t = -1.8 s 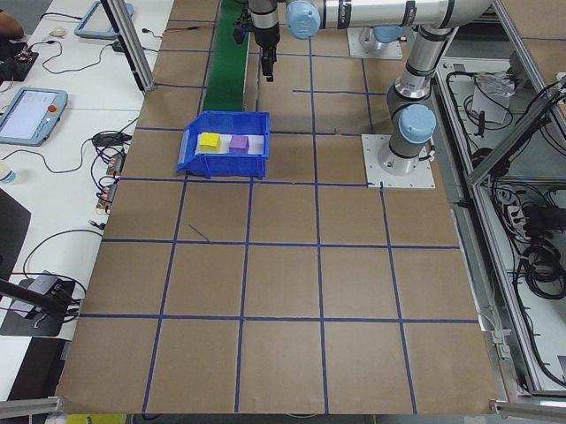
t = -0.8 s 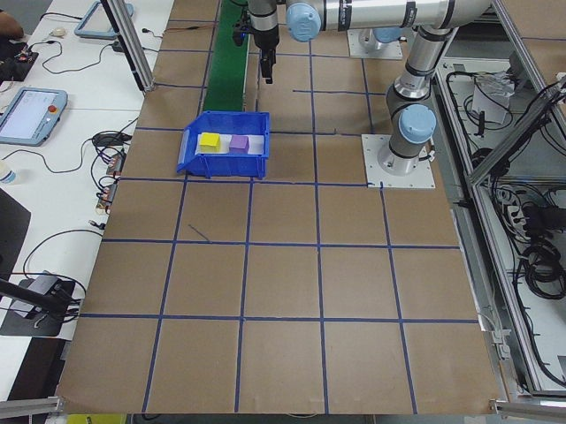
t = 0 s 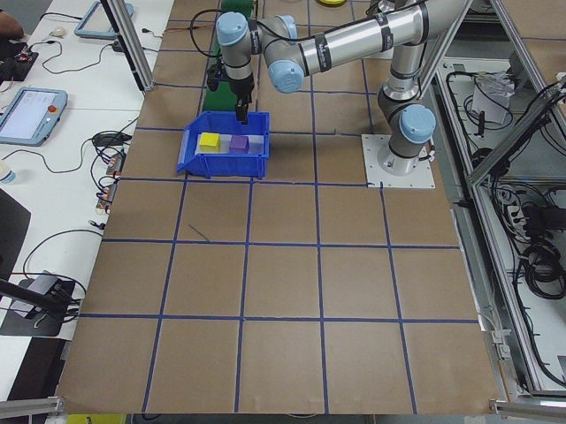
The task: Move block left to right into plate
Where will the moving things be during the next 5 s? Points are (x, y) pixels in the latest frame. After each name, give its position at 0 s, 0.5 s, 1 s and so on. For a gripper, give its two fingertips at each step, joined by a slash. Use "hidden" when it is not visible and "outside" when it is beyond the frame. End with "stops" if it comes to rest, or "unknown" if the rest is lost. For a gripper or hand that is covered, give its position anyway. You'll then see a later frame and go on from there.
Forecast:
purple block: (239, 144) (239, 144) (239, 143) (238, 138) (237, 133) (229, 117) (218, 98) (212, 85) (217, 87) (222, 89) (223, 86)
robot's left gripper: (244, 123)/(248, 104) (231, 143)/(236, 124) (234, 151)/(238, 132) (240, 151)/(241, 146) (237, 141)/(238, 136) (231, 97)/(232, 92) (213, 80)/(215, 75) (211, 90)/(215, 82) (221, 101)/(227, 84) (215, 98)/(221, 80) (210, 103)/(216, 85)

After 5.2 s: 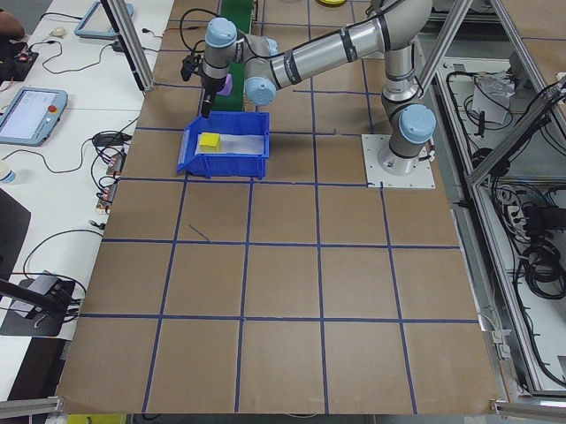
purple block: (224, 84) (224, 78) (225, 71) (225, 66) (226, 63) (227, 59) hidden hidden hidden hidden hidden
yellow block: (210, 142) (210, 142) (210, 141) (209, 140) (209, 108) (209, 73) (213, 72) (217, 72) (219, 76) (221, 79) (222, 73)
robot's left gripper: (206, 112)/(212, 94) (205, 134)/(211, 116) (210, 147)/(216, 129) (211, 146)/(214, 137) (204, 125)/(208, 117) (209, 76)/(213, 69) (214, 75)/(217, 66) (217, 79)/(224, 62) (218, 81)/(226, 63) (223, 77)/(230, 60) (252, 85)/(253, 66)
robot's right gripper: outside outside outside outside outside (227, 1)/outside (228, 6)/(231, 5) stops

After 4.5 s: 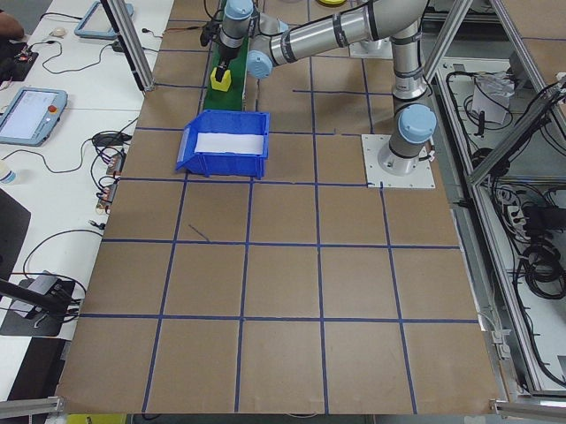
yellow block: (221, 79) (222, 73) (223, 67) (224, 61) (225, 56) (225, 52) (226, 47) (227, 42) (227, 37) (228, 33) (229, 28)
robot's left gripper: (223, 77)/(230, 61) (251, 85)/(253, 66) (262, 86)/(262, 67) (260, 85)/(260, 66) (267, 83)/(267, 64) (272, 85)/(272, 66) stops
robot's right gripper: (227, 5)/(231, 6) (225, 5)/(230, 7) (230, 10)/(233, 9) (230, 9)/(234, 8) (229, 12)/(234, 11) (229, 17)/(234, 17) (234, 23)/(236, 22) (238, 1)/outside outside outside outside

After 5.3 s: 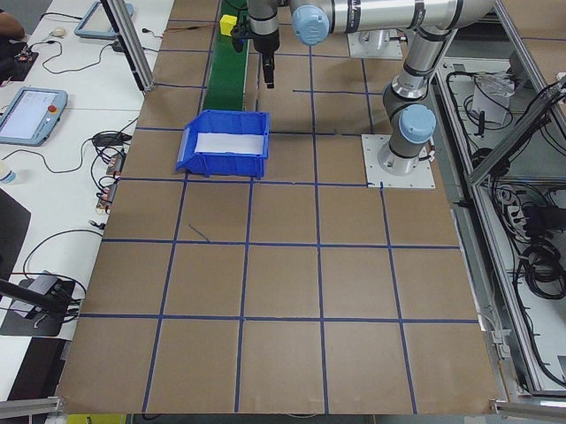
yellow block: (229, 26) (229, 21) (230, 17) (231, 13) (232, 9) (232, 6) hidden hidden hidden hidden hidden
robot's right gripper: outside outside outside outside (227, 10)/(233, 10) (229, 11)/(232, 10) outside outside outside outside outside

